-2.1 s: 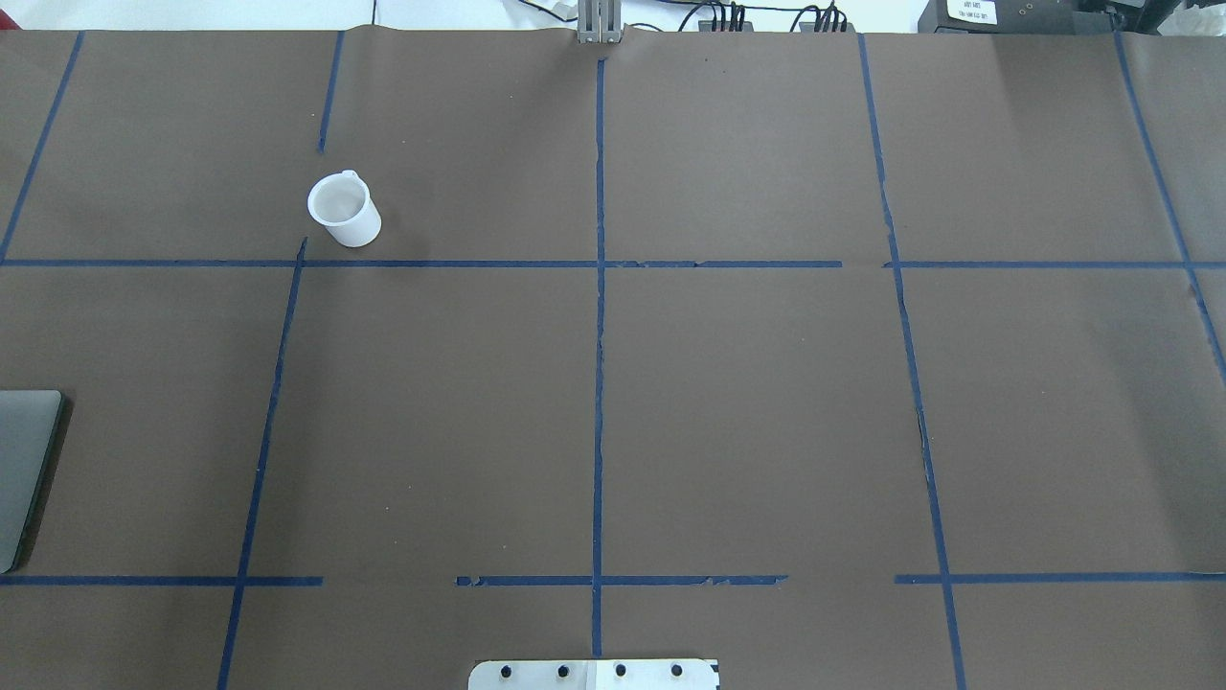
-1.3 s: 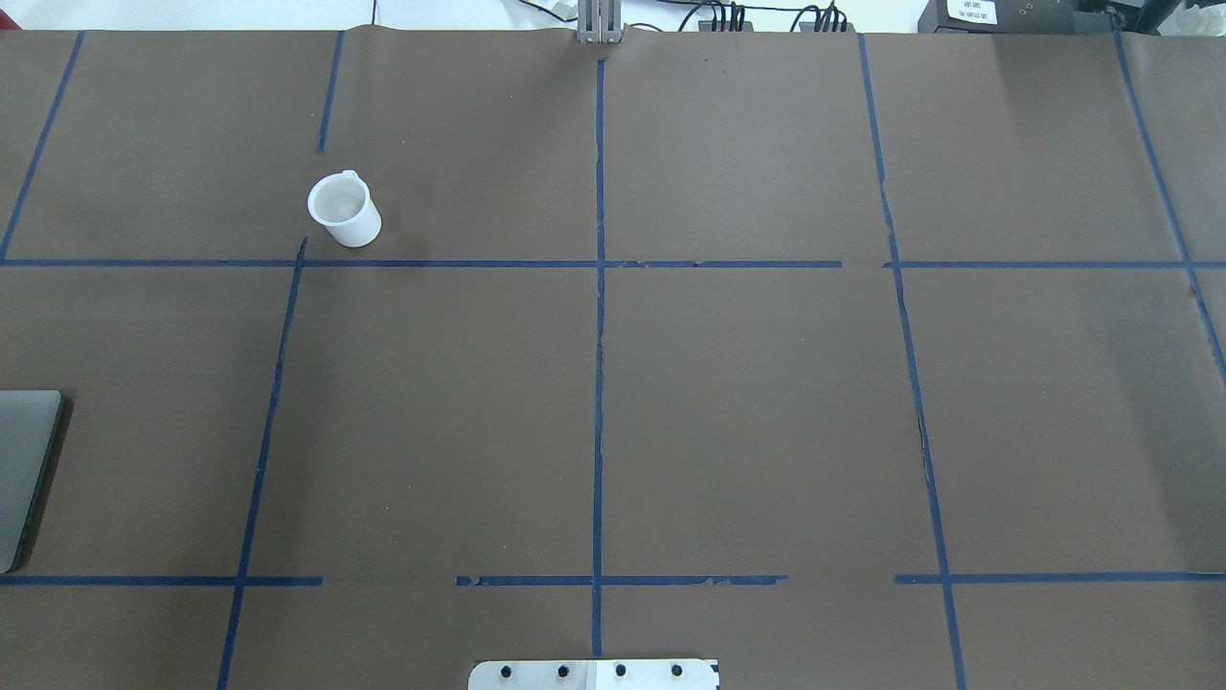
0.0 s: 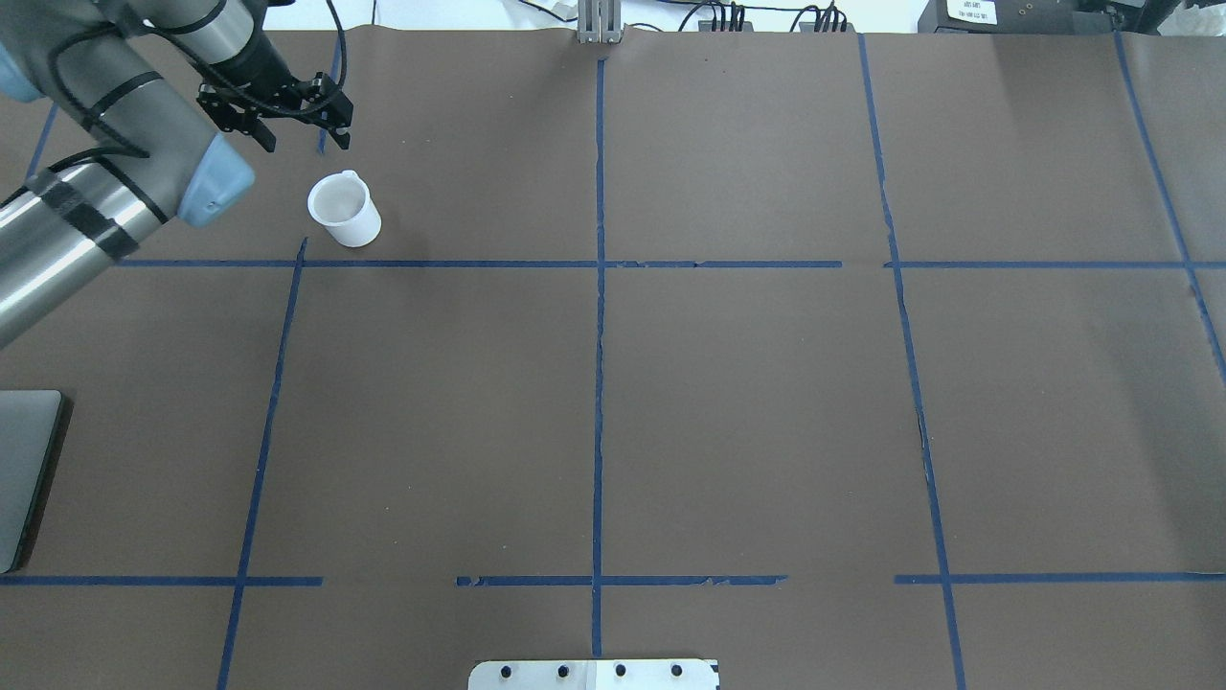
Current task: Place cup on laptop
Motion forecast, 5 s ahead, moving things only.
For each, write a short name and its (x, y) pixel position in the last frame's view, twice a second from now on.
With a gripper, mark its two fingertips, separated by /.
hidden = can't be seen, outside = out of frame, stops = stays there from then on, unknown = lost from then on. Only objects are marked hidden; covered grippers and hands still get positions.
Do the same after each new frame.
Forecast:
white cup: (345, 209) (345, 209) (345, 210) (319, 209) (223, 214) (106, 267) hidden hidden hidden hidden hidden
robot's left gripper: (275, 153)/(342, 150) (317, 169)/(379, 170) (333, 187)/(378, 189) (351, 176)/(362, 176) (236, 186)/(247, 187) (132, 224)/(144, 226) (9, 291)/(21, 294) outside outside outside outside

